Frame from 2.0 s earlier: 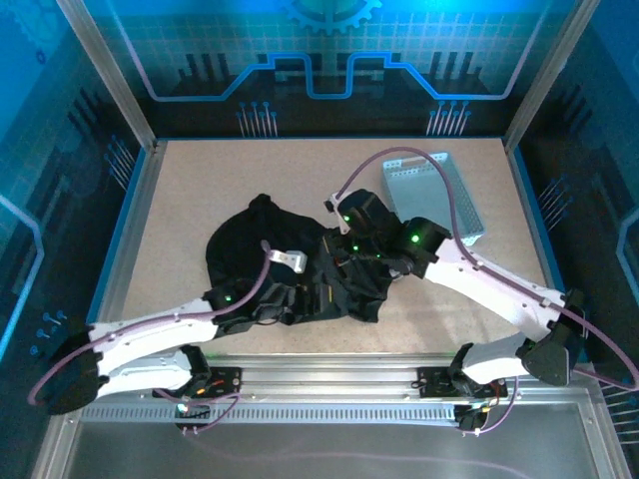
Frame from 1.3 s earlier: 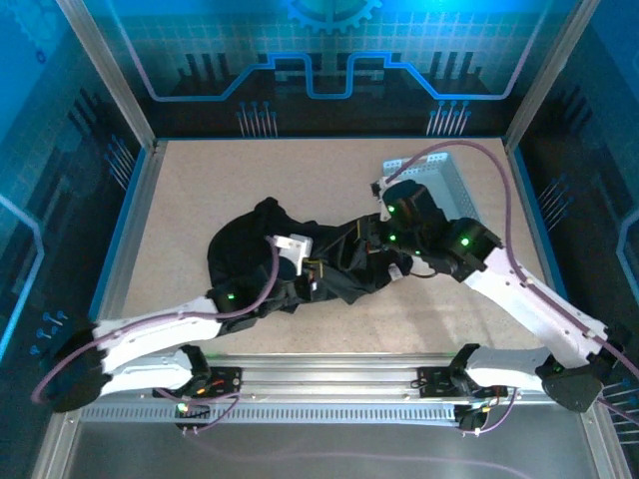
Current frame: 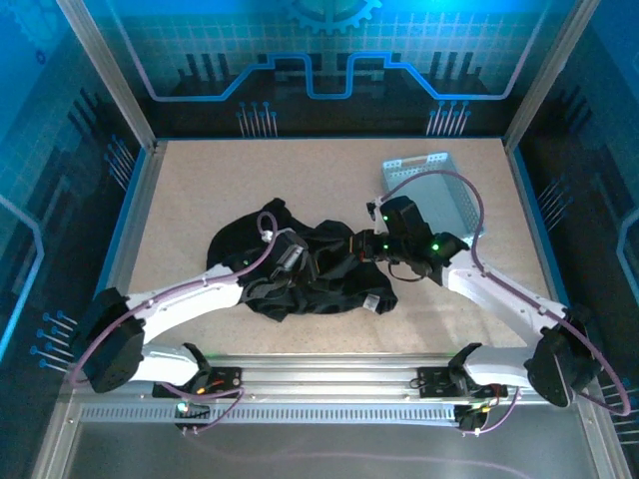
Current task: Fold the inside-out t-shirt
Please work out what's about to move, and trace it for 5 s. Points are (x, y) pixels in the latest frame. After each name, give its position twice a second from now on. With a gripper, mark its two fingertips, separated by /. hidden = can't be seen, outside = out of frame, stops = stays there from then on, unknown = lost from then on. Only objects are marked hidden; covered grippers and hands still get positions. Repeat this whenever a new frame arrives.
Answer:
robot's left gripper: (295, 272)/(312, 268) (318, 269)/(329, 267) (316, 276)/(326, 274) (317, 277)/(317, 277) (310, 277)/(311, 277) (320, 276)/(320, 276) (321, 275)/(321, 275) (314, 266)/(318, 267) (301, 256)/(322, 254) (311, 272)/(329, 273) (302, 268)/(302, 268)
robot's right gripper: (353, 244)/(354, 244) (355, 251)/(356, 251) (357, 251)/(358, 251) (364, 256)/(365, 256) (365, 261)/(366, 261) (337, 272)/(351, 265) (327, 284)/(341, 275) (338, 279)/(339, 278) (356, 258)/(357, 257) (368, 269)/(369, 268) (377, 283)/(378, 283)

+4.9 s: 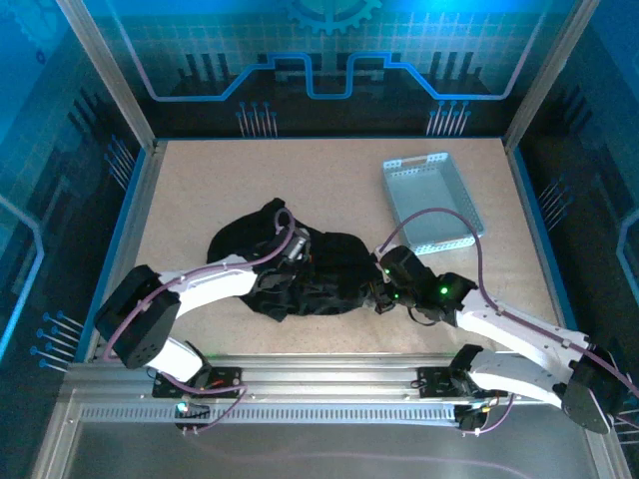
black t-shirt: (298, 264) (298, 264) (306, 256) (315, 256) (308, 267) (308, 269) (305, 267) (302, 266) (296, 262) (290, 256) (302, 260)
robot's left gripper: (308, 270)/(308, 270) (289, 267)/(290, 266) (305, 232)/(306, 232) (294, 214)/(295, 214) (239, 246)/(263, 239) (305, 292)/(333, 305) (322, 328)/(336, 334) (316, 289)/(318, 289) (287, 252)/(288, 252) (270, 232)/(271, 232) (275, 230)/(280, 230)
robot's right gripper: (377, 284)/(377, 283) (379, 285)/(380, 284) (394, 205)/(395, 205) (390, 167)/(390, 167) (322, 193)/(347, 180) (378, 250)/(408, 239) (380, 251)/(411, 244) (352, 283)/(381, 270) (332, 290)/(357, 274) (329, 255)/(330, 254) (337, 245)/(338, 245)

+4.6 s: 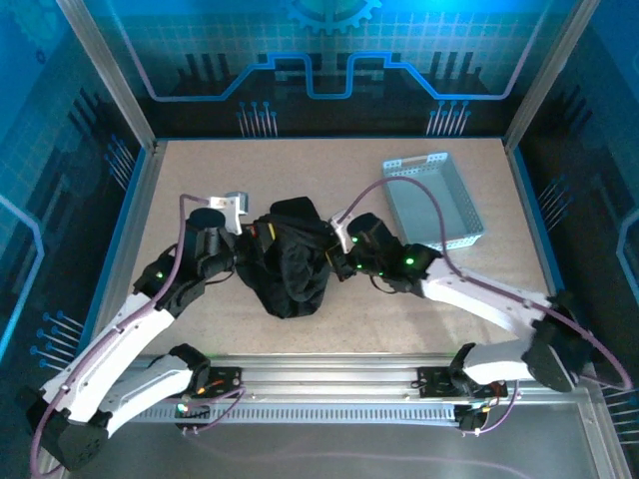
black t-shirt: (290, 255) (304, 261) (318, 267) (329, 271) stops
robot's left gripper: (270, 228)/(271, 227) (272, 237)/(279, 236) (245, 243)/(260, 236) (273, 242)/(298, 243) (251, 246)/(263, 245) (296, 263)/(312, 264) (315, 288)/(320, 288) (306, 288)/(306, 288) (314, 281)/(314, 281) (316, 283)/(317, 283) (299, 279)/(300, 279)
robot's right gripper: (331, 252)/(332, 251) (335, 251)/(336, 250) (356, 252)/(356, 252) (350, 253)/(351, 253) (354, 249)/(355, 249) (351, 252)/(352, 252) (353, 255)/(353, 255) (367, 261)/(373, 260) (337, 282)/(352, 271) (343, 282)/(350, 277) (359, 285)/(360, 285)

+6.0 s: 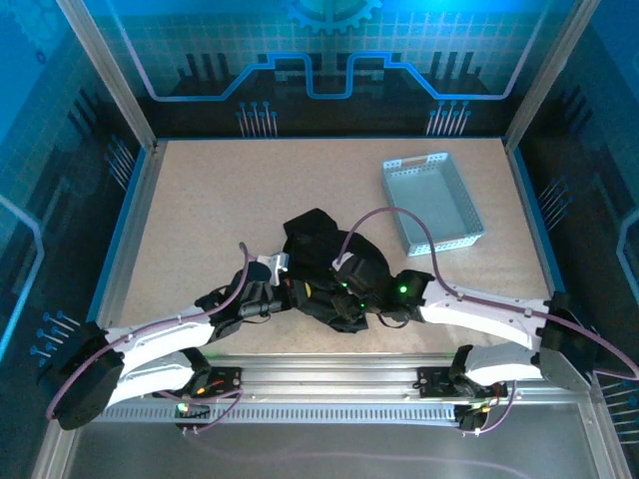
robot's left gripper: (308, 290)/(309, 290) (308, 291)/(310, 290) (309, 291)/(310, 291) (306, 288)/(309, 288) (317, 279)/(334, 284) (327, 289)/(345, 303) (335, 287)/(335, 288) (337, 285)/(337, 285) (331, 273)/(332, 273) (331, 273)/(332, 273) (316, 254)/(316, 253)
robot's right gripper: (341, 300)/(352, 293) (339, 292)/(348, 287) (340, 294)/(347, 290) (353, 277)/(353, 277) (366, 303)/(366, 303) (361, 298)/(361, 298) (362, 296)/(362, 295) (363, 280)/(374, 275) (340, 306)/(350, 294) (344, 296)/(353, 288) (371, 274)/(371, 274)

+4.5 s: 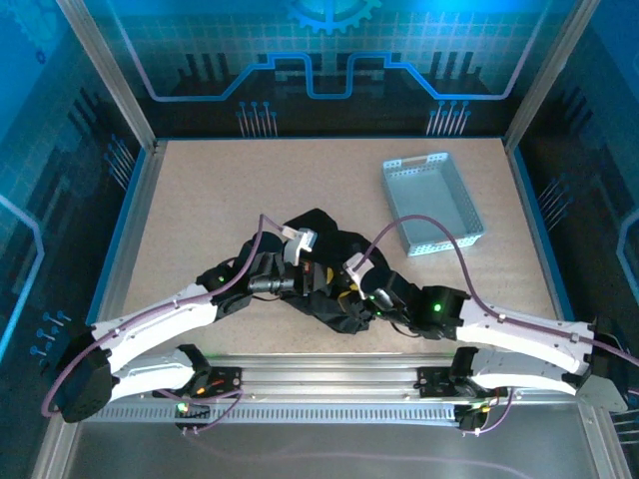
robot's left gripper: (331, 273)/(332, 273) (316, 253)/(316, 253) (306, 257)/(314, 255) (322, 257)/(339, 263) (325, 268)/(341, 275) (324, 268)/(329, 270) (311, 255)/(312, 255) (304, 244)/(305, 244) (325, 235)/(326, 235) (349, 242)/(349, 242) (321, 227)/(337, 229)
robot's right gripper: (344, 296)/(353, 288) (371, 274)/(372, 273) (370, 273)/(370, 273) (364, 273)/(365, 273) (364, 272)/(364, 271) (363, 272)/(364, 272) (361, 272)/(362, 271) (359, 264)/(360, 263) (362, 260)/(374, 254) (343, 265)/(362, 251) (374, 257)/(376, 256)

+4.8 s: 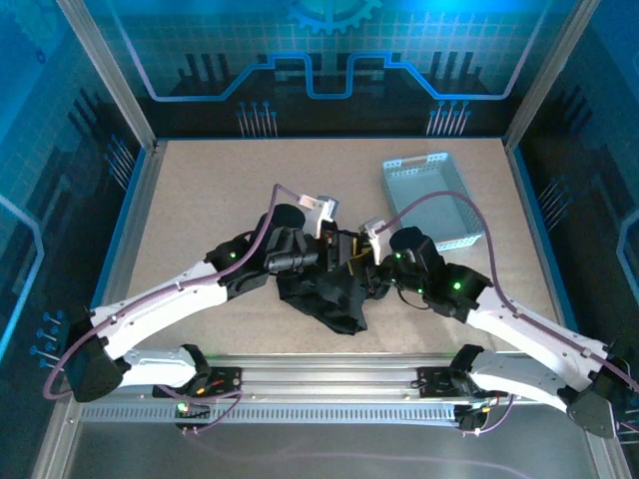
black t-shirt: (330, 271) (350, 274) (365, 277) (362, 277) (361, 277) (355, 261) (339, 220) (315, 284) (308, 289) (308, 289) (307, 267)
robot's left gripper: (350, 240)/(356, 242) (267, 228)/(289, 221) (267, 274)/(287, 265) (300, 277)/(313, 272) (305, 268)/(320, 266) (309, 271)/(309, 271) (247, 156)/(248, 156) (226, 255)/(227, 254) (234, 274)/(235, 273) (230, 273)/(230, 272) (226, 261)/(226, 260)
robot's right gripper: (350, 260)/(353, 258) (424, 263)/(425, 263) (453, 284)/(454, 285) (443, 283)/(444, 284) (439, 282)/(441, 282) (438, 280)/(439, 281) (449, 190)/(450, 190) (418, 283)/(420, 284) (379, 275)/(404, 270) (352, 270)/(372, 263) (372, 253)/(372, 252)

